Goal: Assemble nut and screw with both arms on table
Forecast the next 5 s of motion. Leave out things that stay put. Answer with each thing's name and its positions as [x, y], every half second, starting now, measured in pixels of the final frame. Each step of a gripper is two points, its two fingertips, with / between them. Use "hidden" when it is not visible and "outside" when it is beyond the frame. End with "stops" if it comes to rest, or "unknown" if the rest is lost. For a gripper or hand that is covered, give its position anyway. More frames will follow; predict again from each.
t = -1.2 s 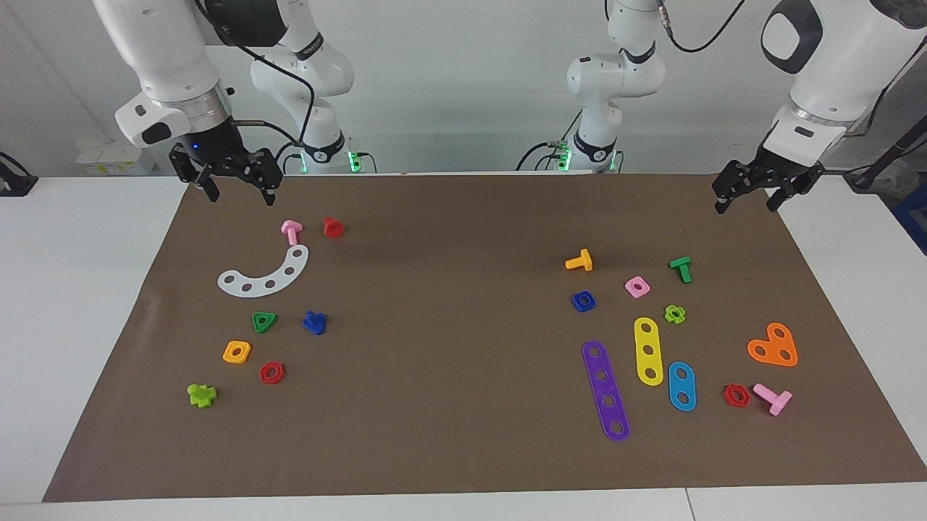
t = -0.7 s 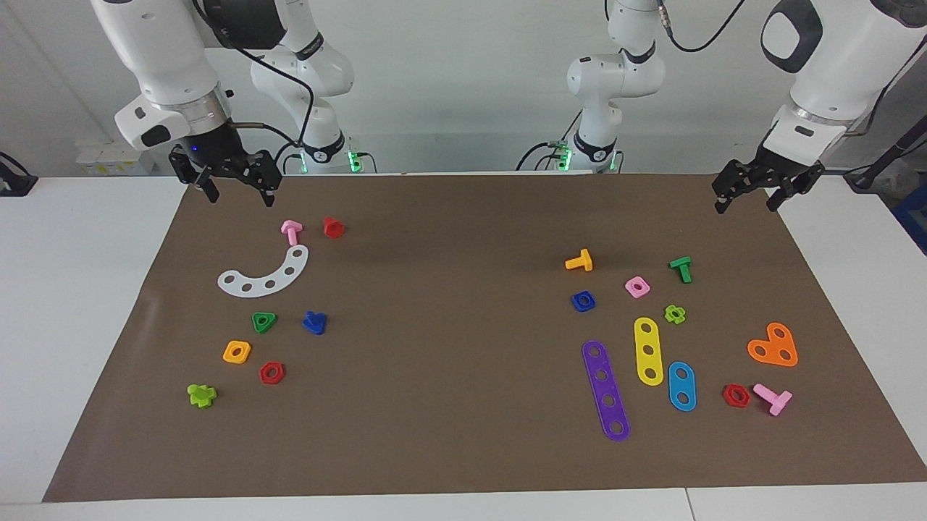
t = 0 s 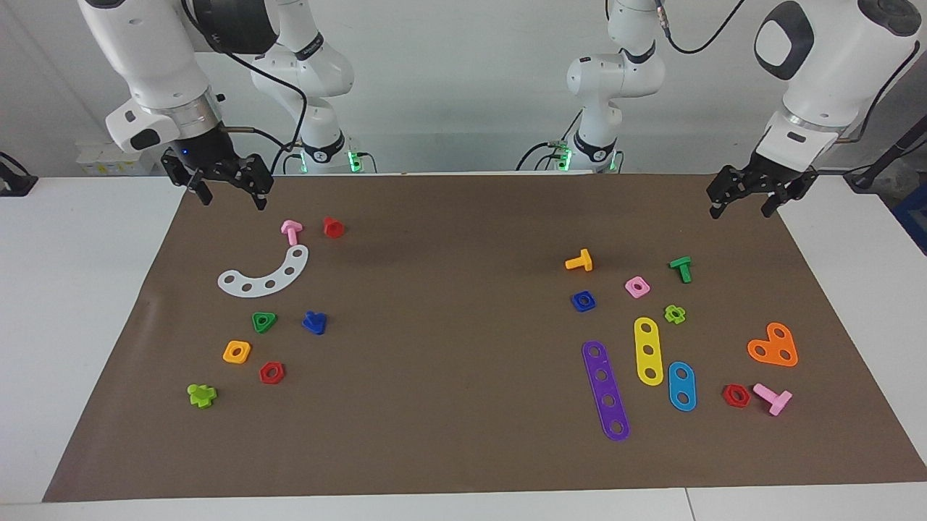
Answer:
blue screw: [314, 323] [314, 323] [314, 323] [314, 323] [314, 323] [314, 323] [352, 316] [409, 307] [459, 294] stops
blue square nut: [582, 301] [582, 301] [582, 301] [582, 301] [582, 301] [589, 300] [604, 301] [621, 304] [597, 304] [549, 301] [503, 300]
robot's left gripper: [710, 219]/[757, 217] [639, 265]/[680, 256] [592, 295]/[625, 283] [574, 307]/[602, 296] [577, 308]/[596, 300] [584, 304]/[601, 298] [602, 308]/[620, 300] [613, 312]/[629, 303] [583, 308]/[600, 301] [536, 306]/[554, 300] [477, 302]/[495, 296]
robot's right gripper: [211, 206]/[261, 211] [233, 259]/[279, 263] [269, 303]/[309, 303] [282, 313]/[315, 313] [301, 322]/[328, 321] [308, 323]/[316, 322] [337, 320]/[346, 320] [428, 300]/[436, 300] [460, 292]/[468, 292] [439, 291]/[473, 294] [350, 276]/[394, 282]

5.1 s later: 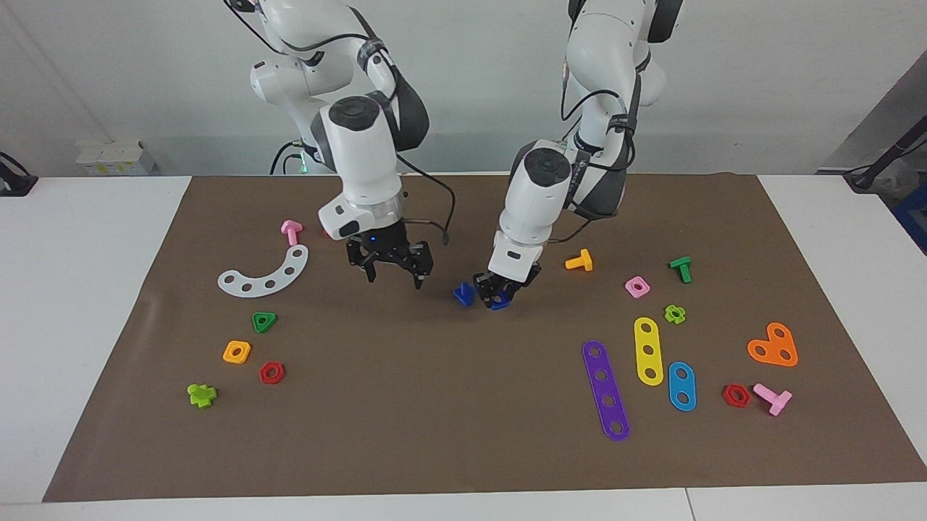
blue square nut: [497, 300] [463, 281] [463, 280] [464, 279] [464, 279] [463, 279] [466, 284] stops
robot's left gripper: [471, 299]/[489, 294] [450, 286]/[468, 281] [450, 284]/[469, 280] [454, 286]/[472, 281] [454, 286]/[472, 281] [452, 284]/[470, 279] [456, 291]/[473, 285] [457, 293]/[474, 287] [452, 297]/[485, 287] [539, 293]/[579, 281] [660, 254]/[702, 246]
robot's right gripper: [336, 272]/[380, 279] [257, 237]/[306, 243] [242, 221]/[294, 224] [242, 224]/[295, 226] [241, 223]/[294, 226] [235, 220]/[287, 223] stops

